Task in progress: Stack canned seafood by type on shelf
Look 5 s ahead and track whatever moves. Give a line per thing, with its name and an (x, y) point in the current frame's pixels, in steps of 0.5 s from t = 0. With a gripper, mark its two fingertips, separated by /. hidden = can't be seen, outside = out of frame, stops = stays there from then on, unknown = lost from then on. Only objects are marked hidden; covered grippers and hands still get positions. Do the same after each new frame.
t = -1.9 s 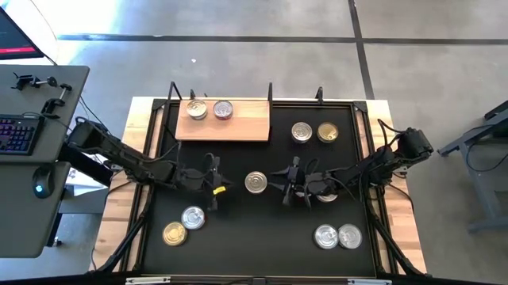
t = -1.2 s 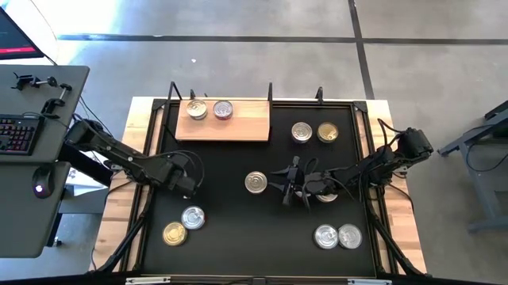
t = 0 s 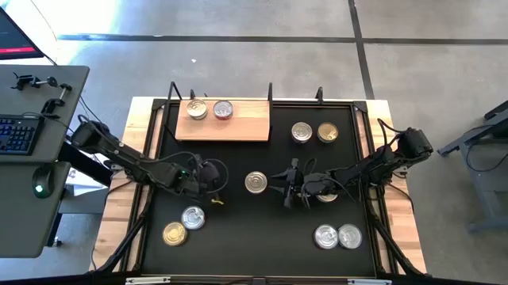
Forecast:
silver can with dark label: (206, 173) (205, 173) (210, 166) (217, 171) (221, 174) (221, 174) (223, 175) (227, 184) (232, 189) (233, 194) (230, 191)
left gripper: (207, 164)/(206, 184) (206, 164)/(203, 184) (204, 160)/(215, 176) (210, 165)/(223, 180) (213, 167)/(227, 183) (213, 167)/(227, 183) (216, 167)/(228, 185) (223, 174)/(230, 194) (230, 179)/(233, 200) stops
right gripper: (270, 177)/(268, 187) (270, 176)/(268, 186) (270, 176)/(268, 186) (270, 176)/(268, 186) (267, 177)/(266, 187) (256, 181)/(255, 191) (247, 188)/(246, 202) (238, 185)/(239, 201) (233, 185)/(236, 202) (231, 186)/(235, 204) (229, 182)/(231, 201)

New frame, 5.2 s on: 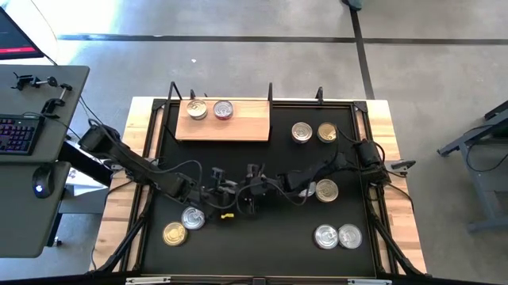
silver can with dark label: (229, 189) (228, 190) (232, 191) (238, 173) (244, 150) (250, 128) (251, 123) (252, 121) (252, 117) (253, 114) (253, 111)
left gripper: (231, 178)/(235, 203) (230, 179)/(234, 203) (233, 180)/(237, 201) (238, 163)/(242, 183) (242, 141)/(248, 160) (247, 119)/(254, 137) (249, 113)/(255, 132) (251, 111)/(254, 130) (251, 108)/(254, 127) (251, 104)/(254, 123) (253, 99)/(256, 121)
right gripper: (229, 180)/(229, 199) (229, 180)/(229, 201) (229, 178)/(229, 202) (243, 180)/(243, 204) (261, 182)/(259, 206) (278, 184)/(276, 207) (281, 181)/(278, 205) (280, 177)/(276, 202) (279, 176)/(274, 201) (278, 175)/(272, 199) (275, 173)/(268, 197)

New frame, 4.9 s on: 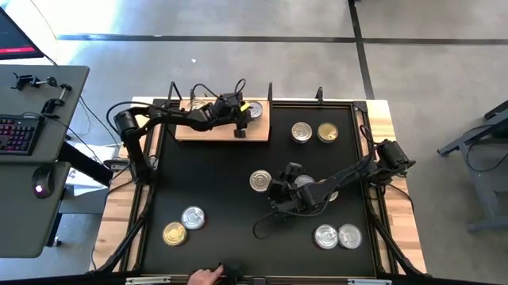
pale gold can: (260, 180) (260, 180) (260, 180) (261, 180) (262, 180) (262, 180) (263, 179) (257, 176) (240, 165) (223, 150) (207, 134)
left gripper: (252, 101)/(255, 120) (246, 111)/(251, 133) (228, 150)/(232, 166) (227, 178)/(229, 190) (242, 174)/(245, 190) (257, 171)/(261, 191) (262, 169)/(267, 190) (252, 167)/(262, 185) (231, 159)/(247, 174) (215, 144)/(231, 158) (199, 129)/(215, 141)
right gripper: (275, 173)/(268, 197) (272, 179)/(268, 201) (262, 187)/(260, 203) (255, 188)/(253, 201) (264, 190)/(264, 206) (274, 192)/(275, 210) (277, 193)/(279, 212) stops

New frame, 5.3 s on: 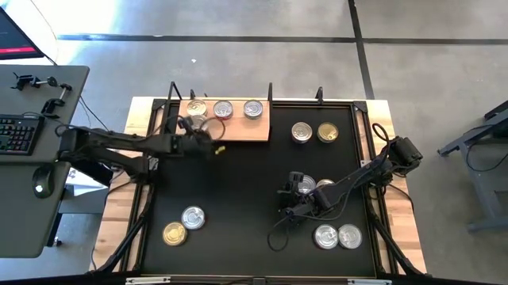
silver pull-tab can: (305, 187) (305, 187) (305, 187) hidden hidden (250, 189) (249, 188) (247, 188) (246, 187) (242, 183) (242, 182)
left gripper: (189, 120)/(206, 131) (188, 119)/(207, 131) (187, 121)/(208, 132) (195, 138)/(212, 148) (225, 180)/(225, 188) (227, 189)/(227, 197) (236, 182)/(239, 201) (219, 177)/(222, 196) (231, 179)/(236, 199) (223, 175)/(227, 195) (236, 172)/(242, 194)
right gripper: (278, 191)/(279, 210) (277, 189)/(278, 209) (280, 187)/(280, 207) (290, 181)/(289, 202) (287, 180)/(283, 200) (252, 179)/(254, 199) (251, 177)/(253, 199) (258, 194)/(257, 213) (255, 182)/(255, 202) (253, 188)/(253, 204) (262, 193)/(262, 210)

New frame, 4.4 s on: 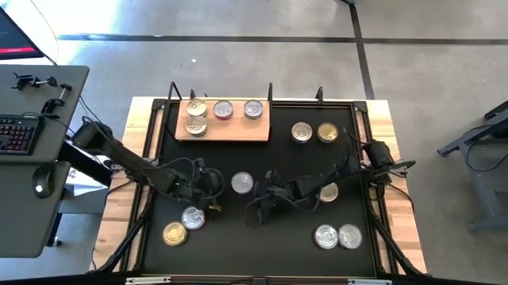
silver pull-tab can: (242, 183) (242, 182) (238, 178) (232, 172) (226, 153) (224, 133) (223, 124) stops
left gripper: (220, 176)/(224, 196) (233, 173)/(239, 194) (234, 169)/(243, 189) (225, 164)/(238, 181) (217, 147)/(234, 161) (215, 127)/(232, 141) (214, 118)/(233, 133) (210, 142)/(228, 154) (232, 177)/(233, 188) (208, 192)/(208, 209) (172, 217)/(164, 234)
right gripper: (251, 187)/(251, 203) (260, 192)/(260, 209) (265, 195)/(266, 213) (266, 197)/(268, 215) (268, 198)/(269, 216) (268, 198)/(269, 216) (268, 198)/(269, 216) (286, 205)/(286, 223) (328, 224)/(339, 240) (303, 222)/(310, 241) (276, 198)/(277, 219)

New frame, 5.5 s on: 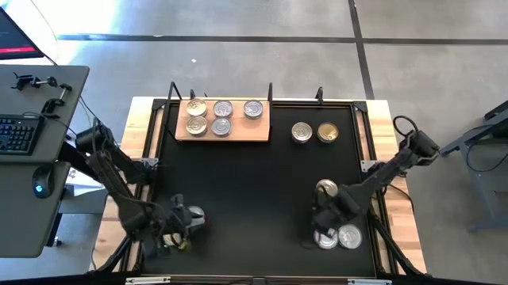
silver pull-tab can: (349, 236) hidden hidden hidden hidden hidden (259, 200) (255, 199) (239, 195) (237, 190) (236, 188)
left gripper: (198, 213)/(192, 231) (204, 210)/(198, 230) (206, 207)/(201, 228) (206, 205)/(203, 225) (206, 203)/(204, 224) (206, 203)/(204, 223) (207, 206)/(204, 226) (232, 198)/(233, 219) (228, 177)/(234, 199) (231, 177)/(238, 199) (233, 177)/(240, 199)
right gripper: (314, 213)/(321, 229) (331, 225)/(346, 240) (339, 230)/(356, 243) (339, 230)/(356, 243) (327, 221)/(343, 235) (300, 205)/(309, 222) (271, 193)/(275, 213) (258, 190)/(261, 210) (253, 190)/(255, 209) (262, 188)/(263, 212) (257, 190)/(256, 209)

